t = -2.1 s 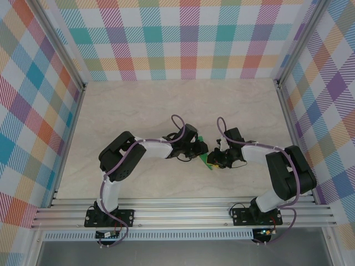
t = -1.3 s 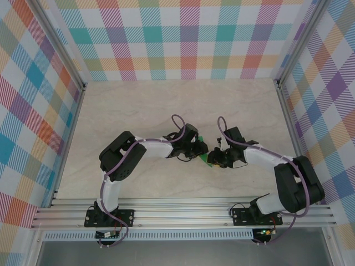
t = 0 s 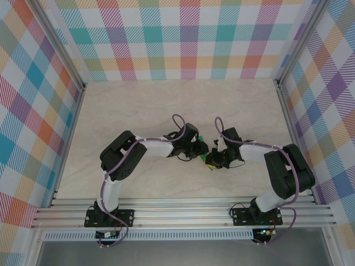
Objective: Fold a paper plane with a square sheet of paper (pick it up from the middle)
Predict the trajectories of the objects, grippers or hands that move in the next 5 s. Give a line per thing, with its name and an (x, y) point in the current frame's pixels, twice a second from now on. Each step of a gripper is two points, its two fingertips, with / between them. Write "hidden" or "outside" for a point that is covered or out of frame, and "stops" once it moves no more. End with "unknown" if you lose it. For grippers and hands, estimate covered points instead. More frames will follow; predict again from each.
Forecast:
robot's left gripper: (204, 153)/(208, 152) (204, 153)/(208, 152) (204, 154)/(208, 152) (203, 151)/(207, 150) (193, 141)/(199, 139) (193, 136)/(200, 134) (205, 156)/(209, 155) (205, 155)/(208, 154) (205, 155)/(208, 154) (204, 154)/(209, 154) (199, 140)/(206, 140)
robot's right gripper: (205, 164)/(207, 165) (207, 167)/(208, 168) (210, 173)/(212, 174) (210, 173)/(211, 174) (210, 173)/(211, 174) (209, 173)/(210, 174) (208, 173)/(210, 174) (209, 174)/(211, 175) (212, 173)/(215, 174) (206, 168)/(208, 169) (206, 168)/(207, 169)

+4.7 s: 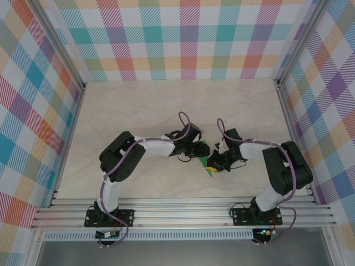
robot's left gripper: (203, 153)/(208, 153) (197, 146)/(203, 145) (196, 152)/(202, 152) (195, 147)/(200, 146) (189, 140)/(194, 139) (196, 138)/(200, 137) (201, 148)/(204, 147) (200, 147)/(202, 147) (199, 148)/(201, 147) (199, 147)/(203, 147) (193, 151)/(206, 148)
robot's right gripper: (206, 168)/(207, 169) (206, 168)/(207, 169) (206, 168)/(207, 169) (206, 168)/(207, 169) (206, 168)/(207, 169) (206, 168)/(207, 169) (206, 168)/(207, 169) (202, 158)/(204, 159) (200, 164)/(202, 165) (208, 171)/(213, 173) (215, 161)/(222, 164)

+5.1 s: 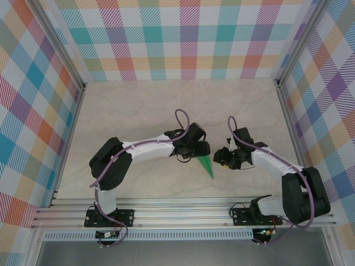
green paper plane: (204, 157) (203, 157) (203, 157) (202, 158) (202, 158) (201, 156) (200, 150) (199, 147) stops
robot's left gripper: (193, 153)/(206, 151) (196, 156)/(201, 156) (192, 161)/(193, 161) (193, 160)/(195, 160) (194, 159)/(196, 159) (192, 161)/(194, 160) (171, 156)/(178, 154) (163, 158)/(169, 155) (162, 159)/(169, 156) (161, 159)/(168, 156) (151, 155)/(163, 151)
robot's right gripper: (215, 160)/(221, 164) (212, 159)/(219, 162) (206, 159)/(213, 162) (203, 159)/(209, 162) (201, 163)/(206, 164) (202, 165)/(204, 165) (202, 152)/(203, 152) (199, 154)/(202, 154) (199, 154)/(201, 154) (197, 153)/(204, 153) (202, 138)/(222, 137)

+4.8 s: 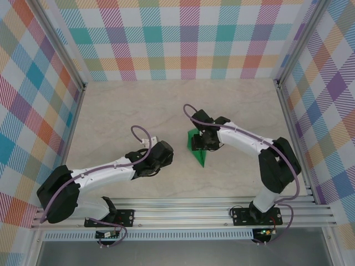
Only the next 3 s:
robot's left gripper: (159, 158)/(167, 155) (121, 149)/(141, 141) (96, 147)/(117, 139) (103, 143)/(123, 138) (112, 134)/(131, 132) (109, 133)/(128, 130) (109, 133)/(128, 130)
robot's right gripper: (196, 147)/(207, 147) (236, 132)/(257, 135) (229, 131)/(248, 131) (233, 129)/(252, 128) stops

